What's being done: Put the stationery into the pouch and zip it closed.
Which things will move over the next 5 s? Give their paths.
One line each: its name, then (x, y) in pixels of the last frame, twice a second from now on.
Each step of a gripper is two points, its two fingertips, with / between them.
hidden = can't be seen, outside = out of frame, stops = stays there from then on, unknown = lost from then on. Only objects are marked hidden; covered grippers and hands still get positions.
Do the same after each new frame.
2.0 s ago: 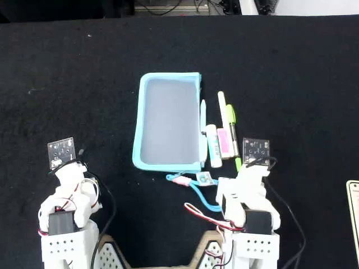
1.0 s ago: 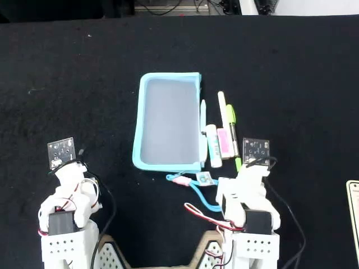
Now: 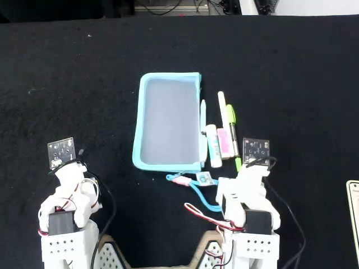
left gripper: (72, 171)/(77, 170) (72, 171)/(77, 170) (72, 171)/(77, 170) (72, 171)/(78, 170) (76, 171)/(81, 170) (85, 165)/(90, 166) (66, 145)/(72, 145) (50, 127)/(59, 123) (63, 128)/(80, 123) (65, 131)/(82, 126) (65, 131)/(82, 126)
right gripper: (247, 171)/(252, 171) (247, 171)/(252, 171) (247, 171)/(252, 171) (247, 171)/(252, 171) (247, 171)/(252, 171) (244, 168)/(250, 168) (235, 152)/(241, 150) (235, 134)/(244, 131) (219, 138)/(236, 132) (179, 159)/(196, 145) (176, 171)/(192, 159)

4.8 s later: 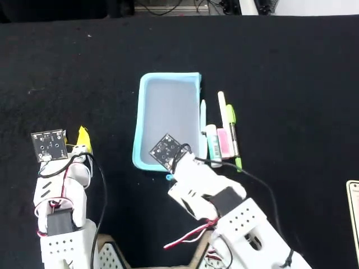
light blue mesh zipper pouch: (169, 122) (169, 120) (168, 119) (168, 119) (168, 119) (168, 119) (170, 122) (170, 122) (166, 117) (156, 126) (153, 120)
left gripper: (65, 131)/(82, 126) (65, 131)/(82, 126) (65, 131)/(82, 126) (65, 131)/(82, 126) (65, 131)/(82, 127) (65, 132)/(82, 128) (65, 132)/(82, 128) (65, 132)/(82, 128) (79, 131)/(96, 128) (90, 130)/(108, 128) (95, 133)/(114, 132)
right gripper: (174, 170)/(191, 157) (178, 174)/(194, 162) (185, 175)/(199, 165) (193, 174)/(207, 166) (196, 177)/(206, 170) (192, 178)/(198, 174) (199, 179)/(204, 177) (198, 179)/(203, 177) (190, 166)/(194, 163) (161, 173)/(165, 169) (143, 157)/(147, 153)

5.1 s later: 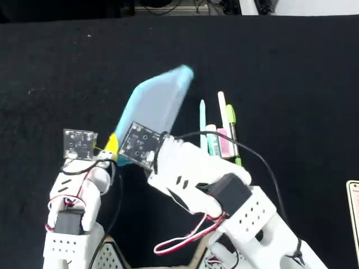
light blue mesh zipper pouch: (153, 118) (143, 99) (135, 98) (134, 99) (140, 98) (139, 99) (139, 101) (141, 101) (142, 101) (139, 101) (133, 101)
left gripper: (96, 133)/(114, 133) (107, 139)/(124, 140) (107, 141)/(122, 144) (104, 140)/(119, 143) (97, 140)/(115, 140) (86, 139)/(105, 138) (90, 136)/(109, 138) (105, 141)/(124, 146) (112, 145)/(129, 152) (112, 143)/(127, 148) (107, 142)/(118, 145)
right gripper: (140, 152)/(144, 149) (132, 148)/(136, 144) (127, 155)/(130, 151) (124, 161)/(128, 157) (125, 162)/(129, 158) (125, 166)/(129, 162) (124, 168)/(128, 164) (124, 168)/(128, 164) (124, 167)/(128, 163) (125, 166)/(129, 162) (127, 164)/(131, 160)

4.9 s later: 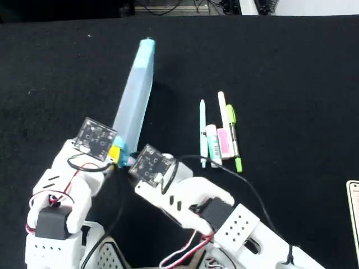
light blue mesh zipper pouch: (134, 101) (130, 101) (128, 100) (130, 100) (132, 100) (133, 99) (128, 97) (123, 96) (122, 97) stops
left gripper: (108, 141)/(118, 143) (103, 147)/(117, 150) (100, 151)/(115, 155) (101, 147)/(114, 151) (103, 144)/(112, 147) (103, 143)/(111, 145) (98, 152)/(109, 155) (92, 161)/(107, 165) (97, 156)/(111, 160) (103, 151)/(116, 155) (108, 146)/(121, 150)
right gripper: (127, 164)/(131, 160) (127, 164)/(131, 159) (127, 163)/(131, 159) (127, 163)/(131, 159) (127, 163)/(131, 159) (126, 162)/(130, 158) (120, 159)/(124, 155) (115, 156)/(119, 152) (117, 158)/(121, 154) (119, 160)/(123, 156) (121, 162)/(125, 158)

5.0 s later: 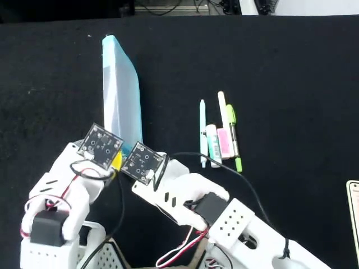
light blue mesh zipper pouch: (122, 99) (121, 99) (120, 100) (119, 100) (118, 101) (118, 101) (118, 100) (122, 97) (128, 97) (132, 108) (134, 112)
left gripper: (108, 146)/(121, 150) (108, 146)/(116, 150) (105, 147)/(116, 151) (102, 148)/(117, 153) (100, 149)/(117, 153) (102, 146)/(119, 150) (105, 144)/(118, 147) (97, 138)/(107, 140) (80, 127)/(94, 127) (80, 115)/(95, 116) (88, 118)/(102, 120)
right gripper: (121, 162)/(125, 158) (121, 162)/(125, 158) (125, 159)/(129, 155) (129, 156)/(133, 152) (132, 153)/(136, 149) (132, 153)/(136, 149) (132, 153)/(136, 149) (135, 145)/(139, 141) (137, 132)/(141, 128) (132, 133)/(136, 129) (127, 141)/(131, 137)

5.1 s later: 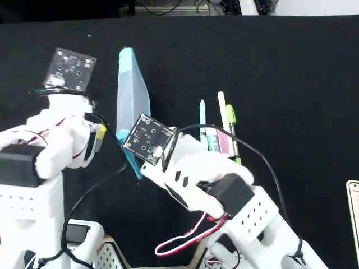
light blue mesh zipper pouch: (134, 111) (136, 107) (139, 110) (139, 112) (136, 112) (132, 109) (128, 104) stops
left gripper: (93, 123)/(105, 125) (97, 112)/(112, 114) (109, 115)/(123, 117) (114, 123)/(127, 126) (105, 135)/(119, 137) (101, 149)/(115, 151) (114, 158)/(129, 164) (115, 148)/(129, 153) (117, 147)/(132, 154) (119, 147)/(136, 156) (121, 147)/(137, 156)
right gripper: (126, 145)/(130, 141) (127, 146)/(131, 142) (121, 151)/(125, 147) (121, 155)/(125, 150) (133, 153)/(137, 149) (143, 153)/(147, 148) (143, 152)/(147, 148) (143, 151)/(147, 147) stops

